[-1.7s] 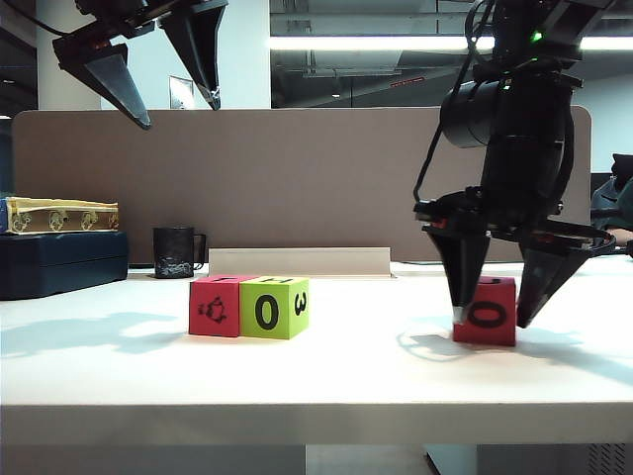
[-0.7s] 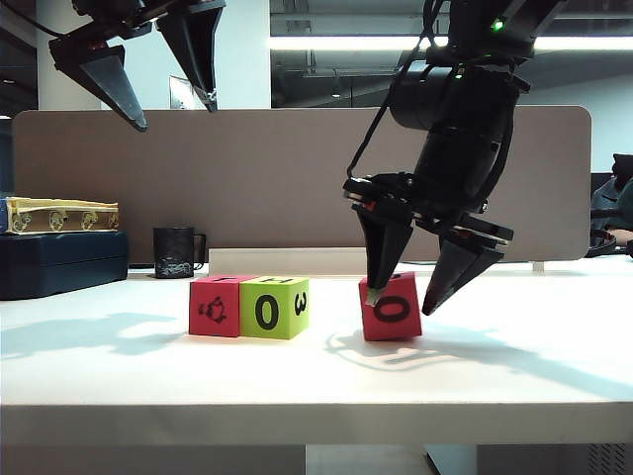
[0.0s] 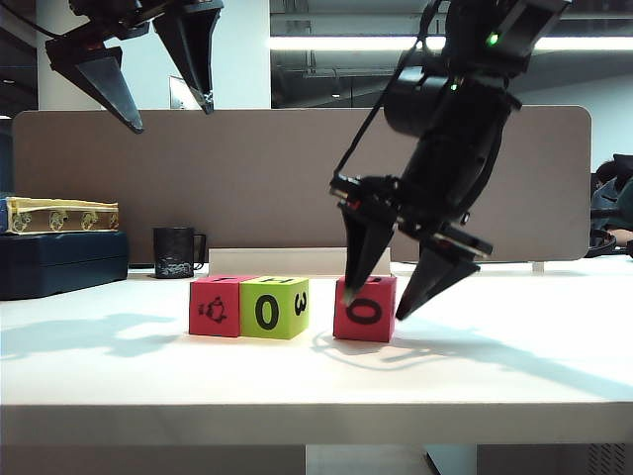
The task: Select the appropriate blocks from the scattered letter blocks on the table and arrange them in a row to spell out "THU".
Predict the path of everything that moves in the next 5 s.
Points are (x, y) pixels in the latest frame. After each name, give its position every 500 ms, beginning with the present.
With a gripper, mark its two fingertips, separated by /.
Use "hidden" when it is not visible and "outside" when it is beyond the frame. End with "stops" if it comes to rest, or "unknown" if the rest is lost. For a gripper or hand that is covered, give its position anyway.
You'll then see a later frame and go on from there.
red block with bell drawing: (224, 306) (219, 305) (218, 305) (218, 305) (218, 305) (218, 305) (209, 305) (194, 305) (180, 305) stops
green block with H and 0: (274, 307) (269, 306) (267, 306) (267, 306) (267, 306) (267, 306) (259, 306) (245, 305) (231, 304) stops
red block with U and 0: (365, 309) (330, 309) (320, 308) (320, 309) (320, 309) (319, 309) (310, 308) (297, 304) (285, 301) (293, 304) (292, 304)
robot's left gripper: (141, 131)/(208, 112) (140, 131)/(208, 112) (138, 132)/(206, 113) (138, 132)/(205, 113) (126, 131)/(193, 120) stops
robot's right gripper: (328, 302)/(378, 321) (280, 307)/(331, 326) (293, 308)/(343, 322) (297, 278)/(348, 294) (345, 277)/(355, 279) (344, 294)/(345, 294) (328, 293)/(328, 293) (310, 285)/(311, 285) (296, 272)/(296, 272) (315, 277)/(315, 277) (305, 281)/(305, 281)

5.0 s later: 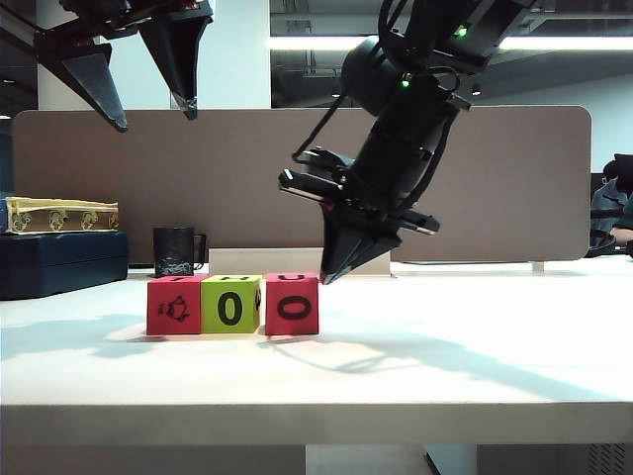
red block with U and 0: (292, 304) (271, 305) stops
robot's left gripper: (124, 129)/(191, 118) (121, 130)/(188, 118) (120, 115)/(187, 102) (80, 122)/(150, 109) outside/(47, 43) outside outside outside outside outside outside
robot's right gripper: (304, 282)/(304, 282) (289, 296)/(289, 296) (314, 244)/(315, 244) (297, 169)/(297, 169) (246, 137)/(246, 137) (605, 133)/(606, 133) outside outside stops

